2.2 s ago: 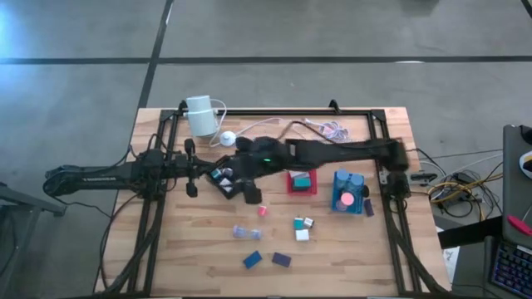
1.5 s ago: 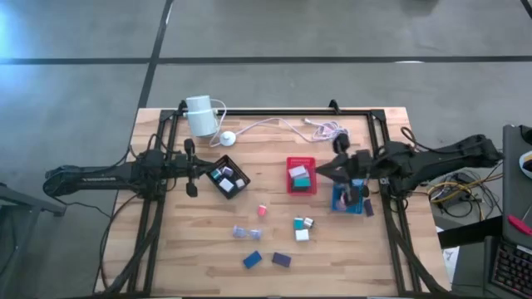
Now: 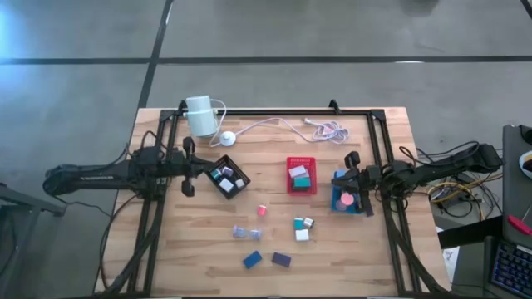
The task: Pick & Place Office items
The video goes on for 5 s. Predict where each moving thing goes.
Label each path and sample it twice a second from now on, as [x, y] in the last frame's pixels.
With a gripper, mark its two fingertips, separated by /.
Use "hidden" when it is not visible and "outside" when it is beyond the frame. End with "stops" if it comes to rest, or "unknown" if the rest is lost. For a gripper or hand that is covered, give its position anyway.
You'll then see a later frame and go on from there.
purple hourglass: [247, 233] [247, 233] [247, 233] [247, 233] [247, 233] [247, 233] [247, 234] [240, 229] [225, 212] [207, 197] [207, 185]
robot's left gripper: [216, 164]/[216, 164] [219, 173]/[219, 173] [237, 201]/[237, 201] [235, 219]/[233, 230] [241, 220]/[236, 243] [241, 223]/[236, 243] [239, 231]/[236, 241] [239, 229]/[235, 240] [224, 208]/[218, 221] [207, 194]/[201, 207] [205, 186]/[202, 198]

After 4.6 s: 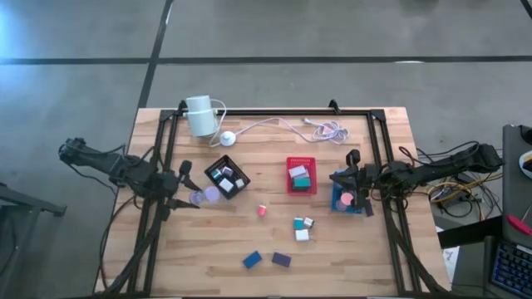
purple hourglass: [205, 195] [208, 183] [237, 189] [263, 192] [275, 193] [277, 188] stops
robot's left gripper: [205, 194]/[200, 206] [207, 185]/[204, 197] [233, 188]/[231, 201] [255, 188]/[253, 200] [265, 187]/[263, 200] [267, 183]/[265, 195] [269, 184]/[267, 196] [272, 184]/[270, 196] [271, 184]/[269, 196] [270, 184]/[268, 196] [271, 180]/[267, 200]
robot's right gripper: [329, 177]/[329, 177] [329, 177]/[329, 176] [323, 184]/[323, 177] [302, 199]/[301, 184] [291, 200]/[290, 183] [290, 201]/[289, 183] [289, 198]/[289, 182] [289, 199]/[289, 183] [289, 199]/[289, 183] [287, 193]/[287, 182] [286, 193]/[286, 181]

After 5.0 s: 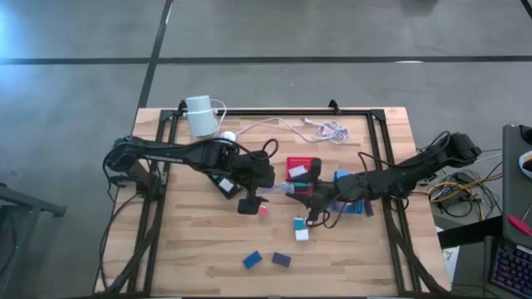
purple hourglass: [279, 187] [283, 188] [309, 186] [344, 211] [357, 215] [358, 211] [359, 205] stops
robot's left gripper: [271, 180]/[267, 200] [251, 176]/[246, 197] [227, 176]/[227, 178] [219, 171]/[219, 171] stops
robot's right gripper: [286, 193]/[286, 181] [291, 194]/[291, 183] [313, 190]/[314, 178] [349, 216]/[349, 203] [359, 218]/[362, 207] [364, 210]/[368, 200] [362, 208]/[367, 198] [359, 209]/[363, 199] [355, 212]/[360, 201] [354, 210]/[361, 194] [340, 196]/[341, 185]

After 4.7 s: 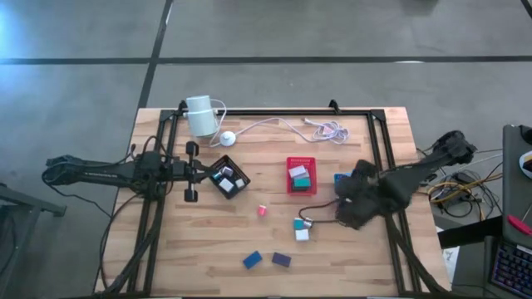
robot's right gripper: [340, 198]/[346, 183] [340, 196]/[340, 193] [340, 176]/[340, 176] [348, 177]/[348, 177] [345, 181]/[345, 181] [341, 182]/[341, 182] [315, 194]/[315, 193] [295, 225]/[295, 223] [291, 260]/[288, 245] [278, 277]/[279, 259] [279, 269]/[281, 252]

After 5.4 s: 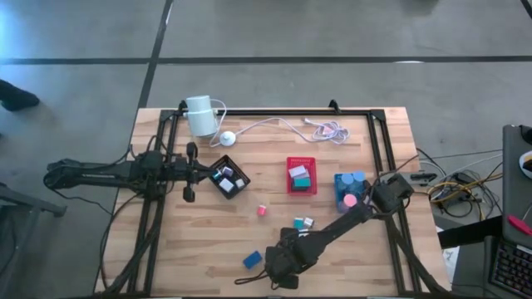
dark purple rectangular eraser: hidden [269, 256] [283, 187] [330, 164] [341, 164] [340, 164] [334, 157] [318, 166] [303, 175] stops
robot's right gripper: [282, 266]/[283, 255] [268, 263]/[266, 254] [284, 200]/[283, 191] [328, 171]/[327, 163] [338, 168]/[337, 160] [338, 171]/[337, 163] [329, 159]/[331, 152] [303, 170]/[304, 163] [302, 177]/[303, 171] [300, 176]/[303, 162] [314, 161]/[313, 159]

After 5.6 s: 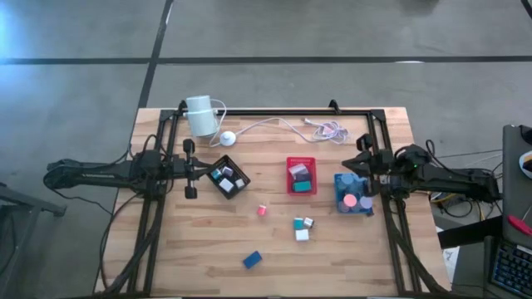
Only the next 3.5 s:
robot's left gripper: [217, 167]/[217, 167] [216, 161]/[217, 162] [233, 170]/[233, 170] [254, 193]/[254, 197] [263, 199]/[260, 213] [267, 204]/[263, 220] [265, 203]/[262, 218] [264, 206]/[262, 214]

